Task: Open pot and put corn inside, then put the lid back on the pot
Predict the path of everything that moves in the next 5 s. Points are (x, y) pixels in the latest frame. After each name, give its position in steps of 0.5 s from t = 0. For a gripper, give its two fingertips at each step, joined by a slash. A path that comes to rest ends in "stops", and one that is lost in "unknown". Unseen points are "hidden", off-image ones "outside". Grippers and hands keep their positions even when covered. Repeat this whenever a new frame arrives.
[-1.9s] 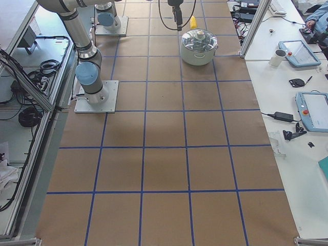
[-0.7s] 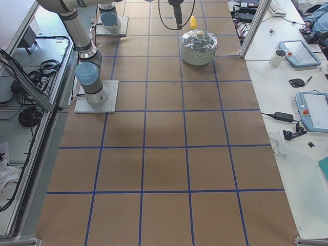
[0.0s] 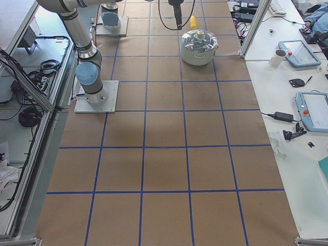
glass pot lid: (199, 40) (199, 40) (199, 40) (199, 40) (199, 40) (199, 40) (199, 40) (200, 38) (199, 34) (188, 31) (176, 29)
yellow corn cob: (193, 23) (193, 23) (193, 23) (193, 23) (193, 23) (193, 23) (193, 23) (194, 20) (196, 16) (199, 13) (203, 10)
robot's left gripper: outside (197, 8)/(186, 9) (196, 17)/(186, 17) (195, 21)/(185, 21) (196, 22)/(186, 22) (198, 23)/(188, 24) (198, 24)/(188, 25) (195, 26)/(190, 26) (198, 16)/(193, 17) (201, 4)/(198, 5) (204, 8)/(200, 10)
robot's right gripper: (179, 22)/(180, 31) (183, 25)/(185, 35) (199, 25)/(200, 35) (202, 26)/(201, 35) (202, 30)/(202, 38) (202, 31)/(202, 39) (201, 34)/(202, 40) (202, 34)/(203, 38) (202, 27)/(203, 31) (192, 23)/(193, 28) (178, 20)/(180, 25)

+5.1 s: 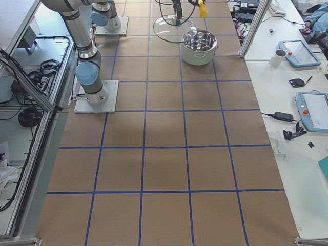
glass pot lid: (175, 29) (173, 29) (173, 29) (173, 30) (174, 30) (174, 30) (179, 32) (189, 33) (198, 34) stops
yellow corn cob: (203, 9) (203, 27) (202, 32) (202, 38) (200, 46) stops
robot's left gripper: (204, 9)/(200, 12) (205, 26)/(201, 28) (204, 37)/(200, 39) (205, 36)/(198, 39) (206, 25)/(194, 31) (204, 9)/(193, 15) outside/(193, 2) outside outside outside outside/(176, 1)
robot's right gripper: (177, 20)/(179, 25) (176, 21)/(178, 26) (176, 21)/(178, 26) (176, 21)/(178, 26) (176, 21)/(178, 26) (176, 21)/(178, 26) (183, 23)/(185, 28) (197, 26)/(198, 30) (201, 28)/(201, 32) stops

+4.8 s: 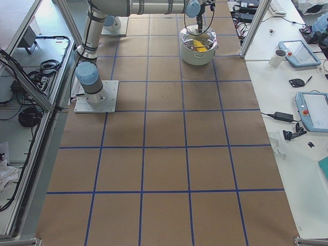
robot's right gripper: (200, 30)/(201, 34) (202, 31)/(203, 35) (202, 33)/(203, 37) (202, 34)/(203, 38) (202, 34)/(203, 38) (202, 34)/(203, 39) (201, 35)/(202, 39) (202, 34)/(203, 38) (201, 26)/(203, 35) (190, 25)/(192, 35) (174, 24)/(175, 34)

